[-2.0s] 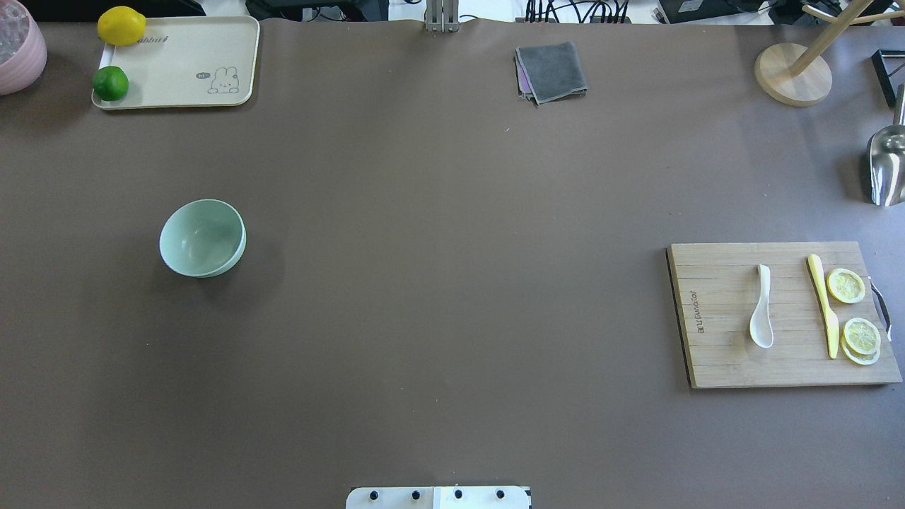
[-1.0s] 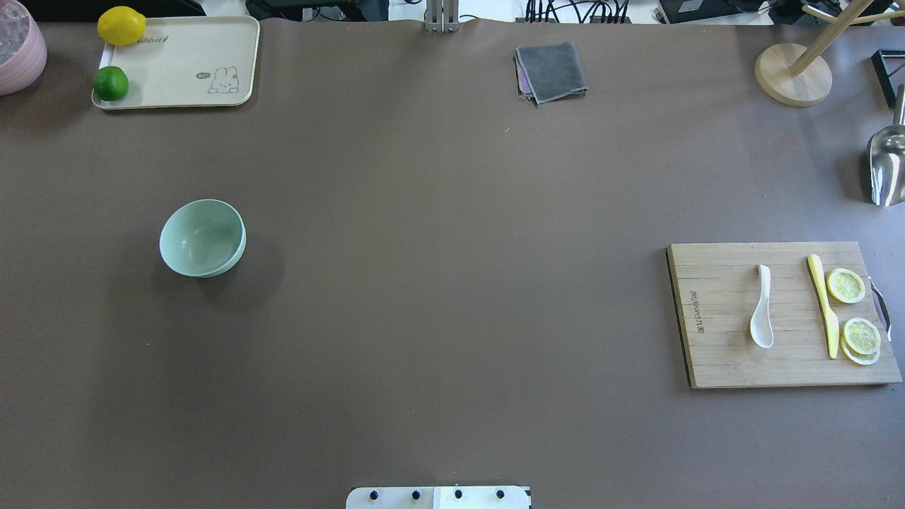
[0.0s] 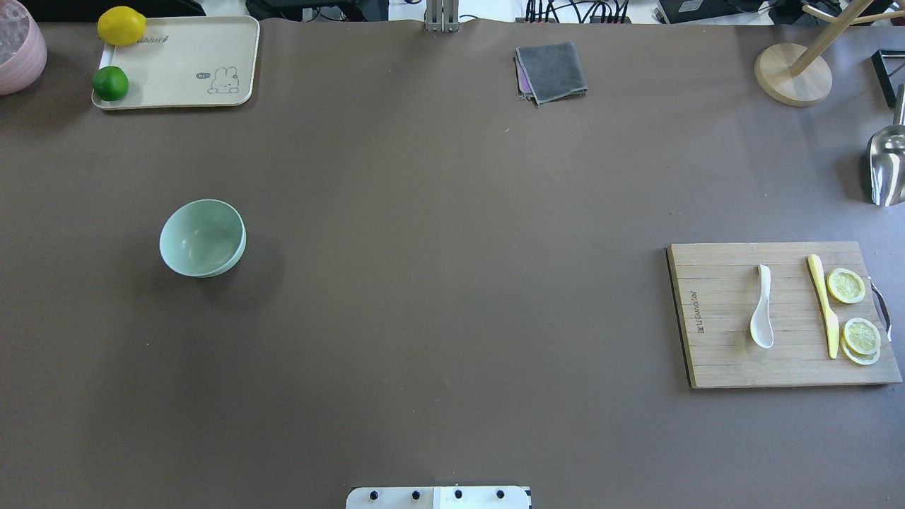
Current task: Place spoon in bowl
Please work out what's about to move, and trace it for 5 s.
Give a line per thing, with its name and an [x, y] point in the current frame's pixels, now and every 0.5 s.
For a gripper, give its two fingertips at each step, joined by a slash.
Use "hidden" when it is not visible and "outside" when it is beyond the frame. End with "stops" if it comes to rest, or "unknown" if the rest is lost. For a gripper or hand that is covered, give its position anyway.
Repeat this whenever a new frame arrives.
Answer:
mint green bowl: [202, 238] [202, 238] [202, 238] [202, 238] [202, 238] [202, 238] [213, 233] [243, 219] [318, 206] [412, 241] [447, 260]
robot's left gripper: outside outside [45, 171]/[95, 179] [121, 212]/[166, 225] [136, 231]/[177, 244] [143, 236]/[178, 246] [157, 242]/[174, 245] [190, 229]/[193, 229] [278, 210]/[280, 210] [370, 248]/[373, 248] [408, 267]/[410, 267]
robot's right gripper: outside outside outside outside outside outside outside [884, 206]/outside [794, 214]/[841, 218] [754, 259]/[801, 264] [747, 276]/[790, 282]

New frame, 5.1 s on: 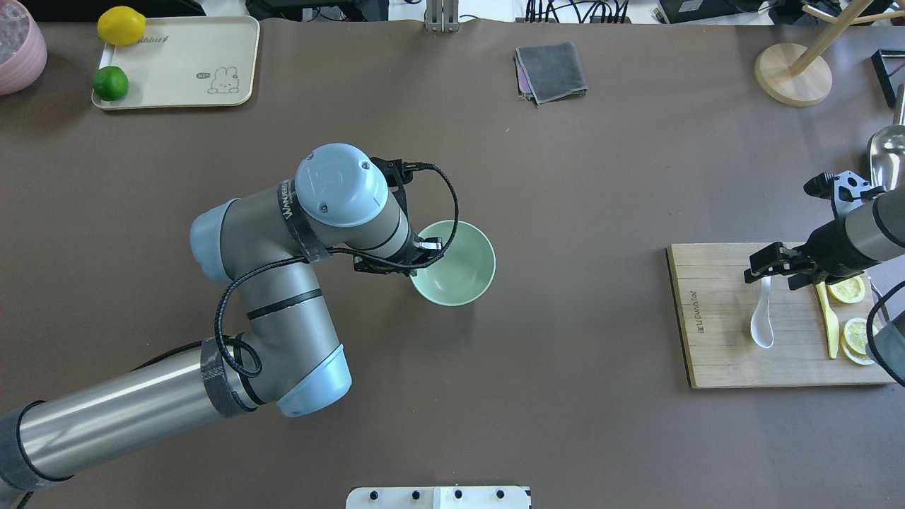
white ceramic spoon: [761, 310] [761, 310] [766, 311] [750, 302] [621, 259] [509, 243] [456, 250] [448, 263] stops
robot's left gripper: [410, 270]/[412, 269] [411, 275]/[413, 274] [403, 276]/[415, 275] [385, 261]/[424, 255] [284, 218]/[339, 214] [184, 179]/[237, 184] [161, 174]/[213, 180] [156, 171]/[208, 177] [104, 161]/[156, 171] [5, 157]/[56, 175] outside
robot's right gripper: [746, 277]/[788, 283] [748, 284]/[775, 289] [753, 289]/[765, 291] [742, 283]/[751, 285] [627, 227]/[636, 230] [498, 211]/[507, 215] [461, 213]/[476, 221] [475, 198]/[522, 223] [594, 193]/[645, 212] [754, 198]/[806, 204] [884, 203]/outside

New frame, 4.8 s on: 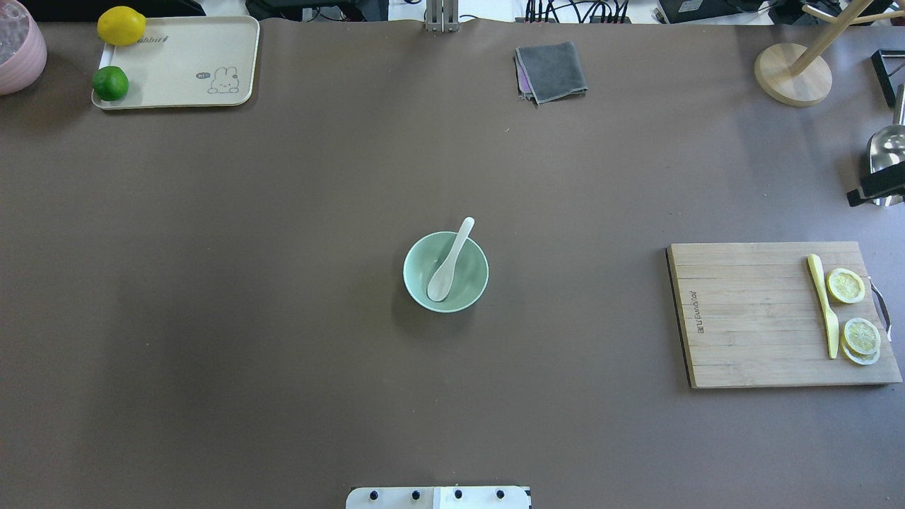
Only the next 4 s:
robot's right gripper: [847, 200]/[898, 199] outside outside outside outside outside outside stops

